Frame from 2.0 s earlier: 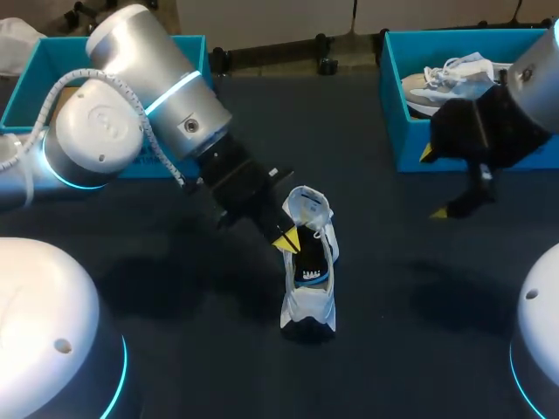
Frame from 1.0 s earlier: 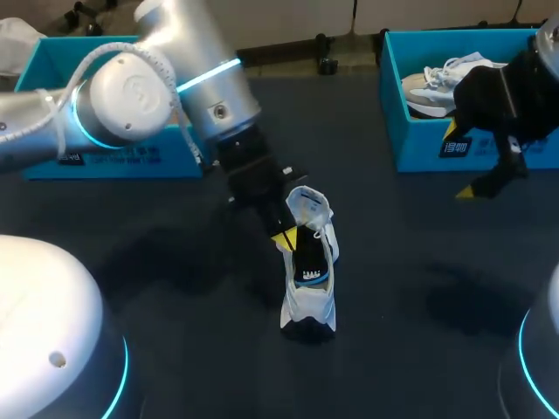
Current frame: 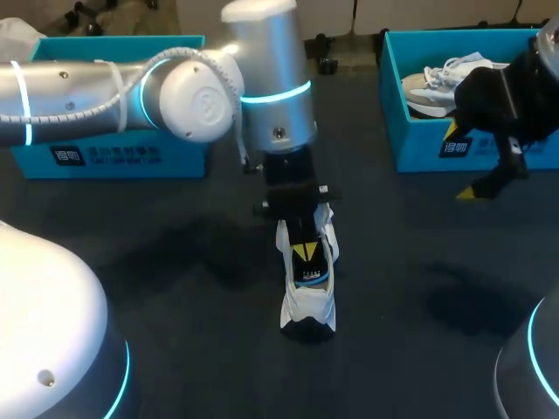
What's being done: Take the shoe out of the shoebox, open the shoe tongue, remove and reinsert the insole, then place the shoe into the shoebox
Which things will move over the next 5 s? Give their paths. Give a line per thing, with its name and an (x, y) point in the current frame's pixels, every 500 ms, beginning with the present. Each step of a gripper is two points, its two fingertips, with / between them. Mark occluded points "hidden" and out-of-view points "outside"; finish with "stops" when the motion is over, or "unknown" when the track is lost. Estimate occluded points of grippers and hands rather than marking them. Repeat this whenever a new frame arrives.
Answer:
robot's left gripper: (308, 257)/(307, 258) (310, 276)/(309, 276) (314, 270)/(313, 270) (314, 290)/(313, 290) (318, 279)/(317, 279) (314, 279)/(313, 279) (314, 285)/(313, 286) (309, 301)/(308, 301) (311, 289)/(310, 290) (308, 260)/(307, 260) (312, 251)/(304, 251)

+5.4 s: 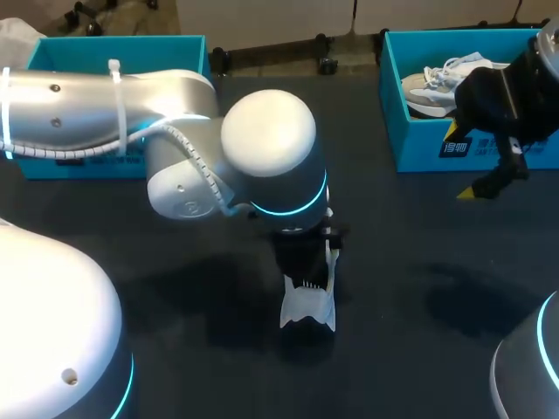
robot's left gripper: (329, 247)/(292, 250) (331, 247)/(283, 250) (334, 226)/(285, 229) (326, 184)/(277, 190) (313, 184)/(288, 185) (317, 206)/(298, 206) (312, 228)/(295, 228) (317, 213)/(303, 213) (304, 239)/(303, 239) (305, 239)/(301, 239) (313, 244)/(299, 249)

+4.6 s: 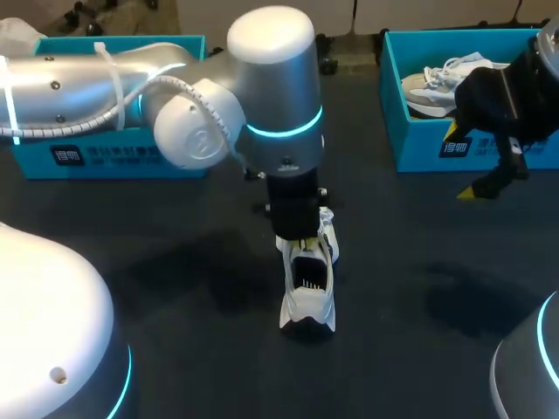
white sneaker with black logo: (308, 265) (308, 265) (308, 265) (308, 265) (308, 265) (308, 265) (308, 265) (308, 265) (308, 264) (303, 246) (297, 209)
robot's left gripper: (306, 244)/(300, 245) (313, 242)/(289, 251) (311, 233)/(266, 258) (305, 231)/(272, 267) (289, 250)/(278, 298) (306, 269)/(305, 318) (307, 287)/(307, 334) (308, 305)/(309, 337) (309, 324)/(310, 333) (301, 300)/(301, 309) (291, 270)/(290, 280)

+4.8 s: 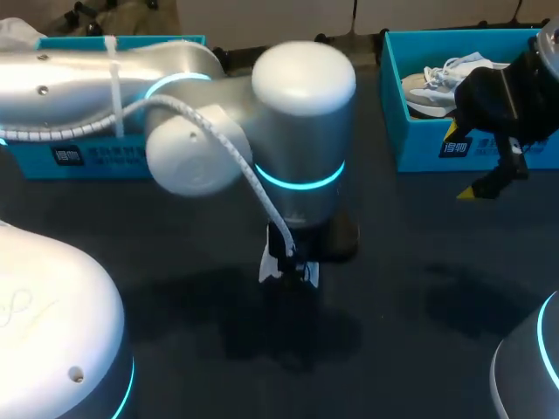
white sneaker with black logo: (296, 222) (299, 190) (283, 171) (221, 154) (160, 137) (128, 122) (96, 107) (67, 93) (49, 85) (32, 71) (37, 59)
robot's left gripper: (291, 281)/(290, 290) (293, 253)/(292, 262) (267, 241)/(264, 251) (198, 217)/(194, 226) (128, 196)/(125, 204) (73, 173)/(71, 180) (53, 145)/(51, 151) (56, 140)/(54, 146) (43, 137)/(40, 144) (13, 116)/(10, 122) (12, 97)/(8, 102)

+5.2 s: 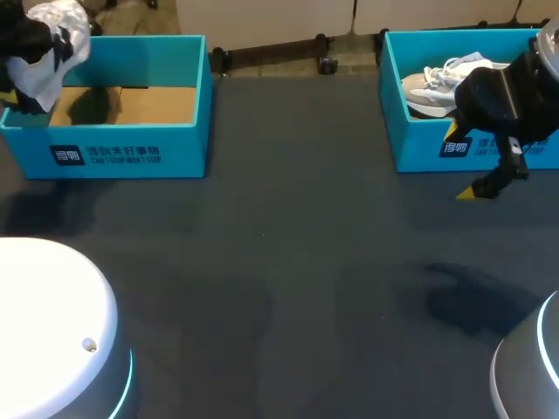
white sneaker with black logo: (44, 57) (54, 48) (61, 50) (67, 53) (69, 55) (72, 61) (78, 61) (92, 68) (104, 76) (112, 85) (119, 96)
robot's left gripper: (17, 95)/(13, 100) (0, 84)/outside outside outside outside outside (0, 64)/outside (25, 75)/(16, 74) (39, 81)/(31, 80) (47, 92)/(39, 91) (54, 105)/(46, 104)

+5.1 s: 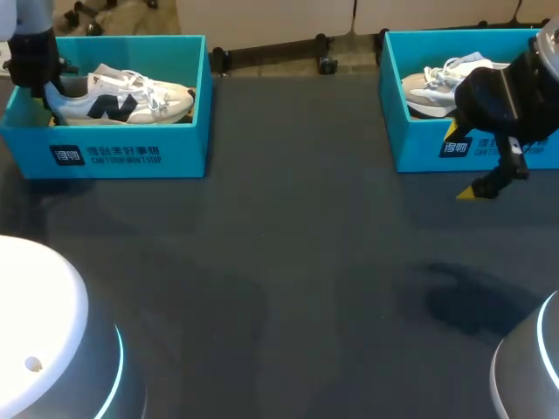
white sneaker with black logo: (121, 99) (117, 101) (114, 103) (116, 112) (119, 122) (121, 128) stops
robot's left gripper: (55, 107)/(47, 106) (51, 109)/(43, 108) (47, 113)/(39, 112) (46, 121)/(38, 120) (51, 133)/(43, 132) (55, 140)/(47, 139) (55, 143)/(47, 142) (63, 138)/(40, 137) (61, 118)/(34, 117) (54, 97)/(19, 98) (54, 98)/(13, 99)
robot's right gripper: (463, 197)/(451, 146) (463, 197)/(451, 146) (463, 197)/(451, 146) (463, 197)/(451, 146) (463, 197)/(451, 146) (463, 197)/(451, 146) (463, 197)/(451, 146) (463, 197)/(451, 146) (463, 197)/(451, 146) (463, 197)/(451, 146) (477, 178)/(466, 127)

